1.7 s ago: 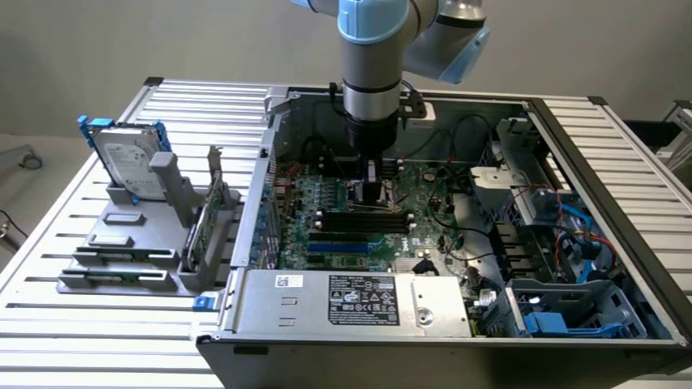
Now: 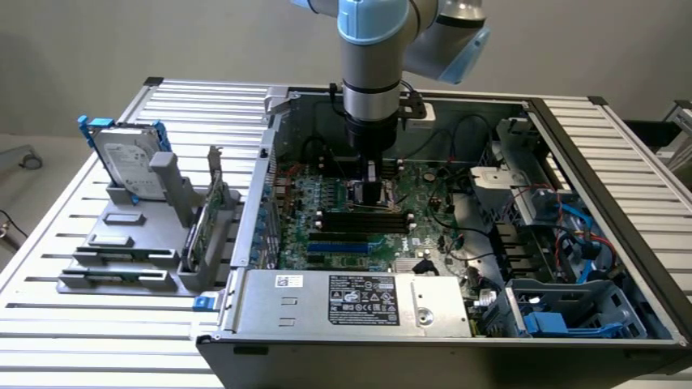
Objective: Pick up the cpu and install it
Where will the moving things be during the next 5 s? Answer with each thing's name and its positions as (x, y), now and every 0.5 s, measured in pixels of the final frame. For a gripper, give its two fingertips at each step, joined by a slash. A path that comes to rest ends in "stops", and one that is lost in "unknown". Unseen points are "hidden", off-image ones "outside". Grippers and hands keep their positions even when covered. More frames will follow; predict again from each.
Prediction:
gripper: (371, 205)/(369, 183) (371, 205)/(369, 183) (371, 204)/(370, 182) (371, 204)/(370, 182) (372, 204)/(370, 182) (372, 204)/(370, 182) (372, 203)/(370, 181) (372, 202)/(371, 180) (372, 200)/(371, 177) (369, 196)/(368, 176) (362, 191)/(362, 178)

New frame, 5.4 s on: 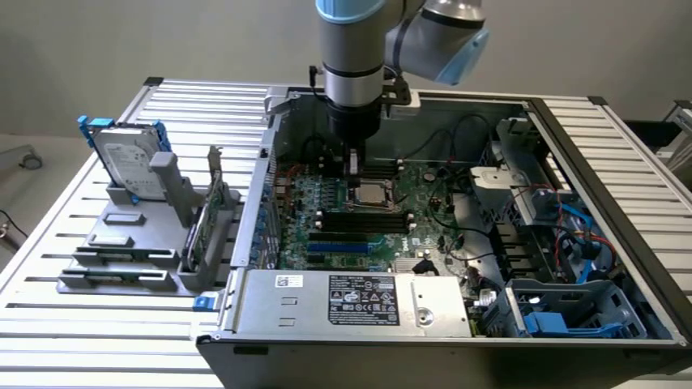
gripper: (355, 187)/(355, 182) (345, 184)/(345, 184) (340, 184)/(340, 184) (339, 184)/(340, 184) (339, 184)/(339, 184) (341, 183)/(341, 183) (351, 182)/(351, 181) (365, 178)/(365, 177) (379, 173)/(379, 172) (394, 168)/(394, 167) (409, 163)/(409, 163)

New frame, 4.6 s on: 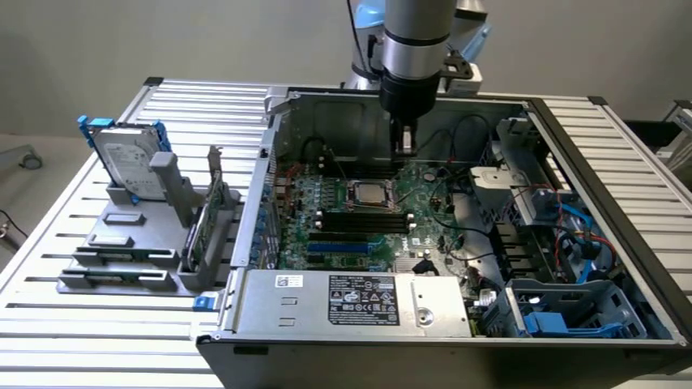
gripper: (397, 167)/(397, 166) (412, 163)/(412, 162) (425, 163)/(425, 162) (430, 164)/(430, 163) (429, 168)/(429, 168) (429, 172)/(429, 171) (430, 176)/(430, 175) (427, 177)/(427, 177) (422, 176)/(422, 176) (420, 175)/(420, 175) (413, 174)/(413, 174)

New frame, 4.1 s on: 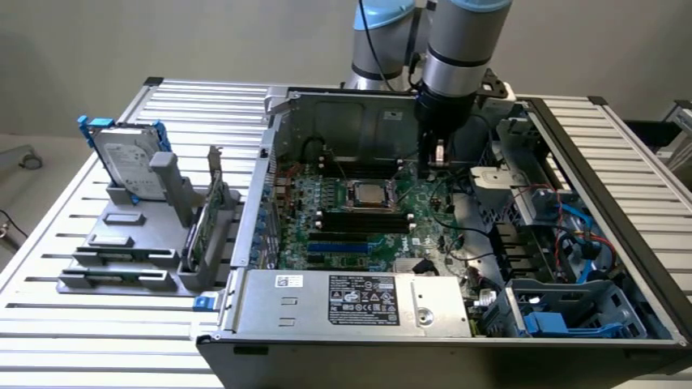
metal CPU socket load plate: (404, 183) (397, 184) (389, 185) (382, 186) (374, 187) (370, 192) stops
gripper: (422, 176)/(422, 176) (419, 175)/(419, 174) (412, 174)/(411, 174) (403, 174)/(403, 174) (395, 174)/(395, 174) (388, 174)/(388, 173) (379, 174)/(379, 173) (371, 175)/(371, 175) (364, 177)/(364, 177) (359, 180)/(359, 180) (356, 183)/(356, 183)

